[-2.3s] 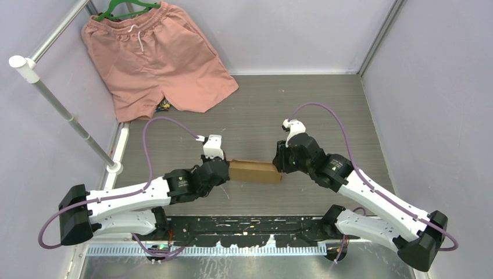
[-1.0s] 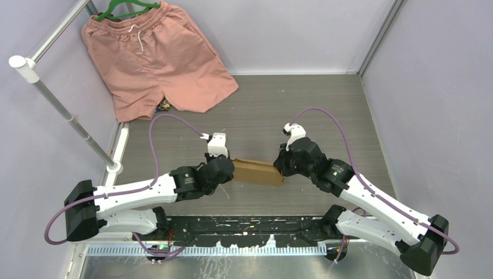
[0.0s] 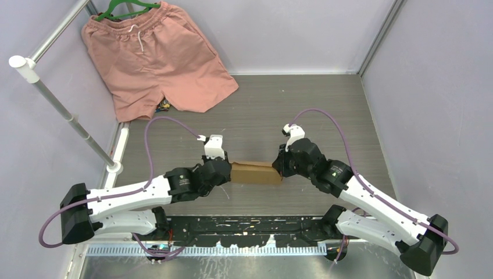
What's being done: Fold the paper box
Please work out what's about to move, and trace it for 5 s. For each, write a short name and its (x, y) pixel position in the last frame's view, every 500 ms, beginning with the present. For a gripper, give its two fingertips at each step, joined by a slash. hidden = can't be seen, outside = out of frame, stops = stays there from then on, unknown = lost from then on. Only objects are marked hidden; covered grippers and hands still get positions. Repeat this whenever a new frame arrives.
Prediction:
robot's right gripper: (273, 165)/(274, 165) (272, 164)/(272, 164) (271, 164)/(272, 164) (271, 164)/(271, 164) (271, 164)/(271, 164) (271, 164)/(271, 164) (271, 165)/(271, 165) (271, 166)/(272, 165) (272, 166)/(272, 166) (284, 162)/(284, 162) (286, 165)/(286, 165)

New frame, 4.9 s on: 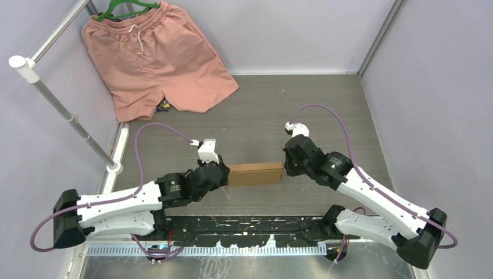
robot's right gripper: (286, 165)/(286, 165) (284, 164)/(284, 164) (281, 166)/(281, 166) (279, 166)/(279, 166) (273, 163)/(273, 163) (263, 166)/(264, 166) stops

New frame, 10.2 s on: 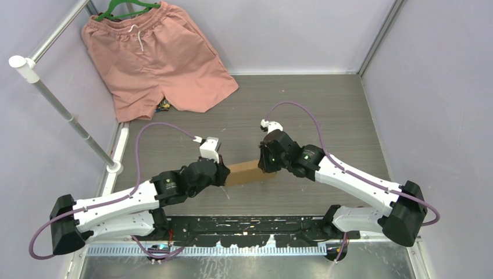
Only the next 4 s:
brown cardboard box: (250, 173) (249, 173) (250, 172) (251, 171) (252, 170) (254, 171) (258, 170) (257, 159) (257, 158)
robot's left gripper: (229, 170)/(230, 171) (231, 173)/(232, 173) (231, 172)/(232, 172) (227, 202)/(227, 202) (218, 193)/(219, 194) (215, 183)/(220, 183) (225, 175)/(228, 175) (228, 160)/(230, 160) (200, 144)/(224, 143)
robot's right gripper: (260, 165)/(260, 165) (262, 168)/(262, 168) (261, 169)/(262, 169) (273, 201)/(273, 201) (270, 195)/(271, 195) (288, 156)/(306, 158) (289, 168)/(298, 169) (279, 165)/(288, 165) (284, 142)/(307, 143)

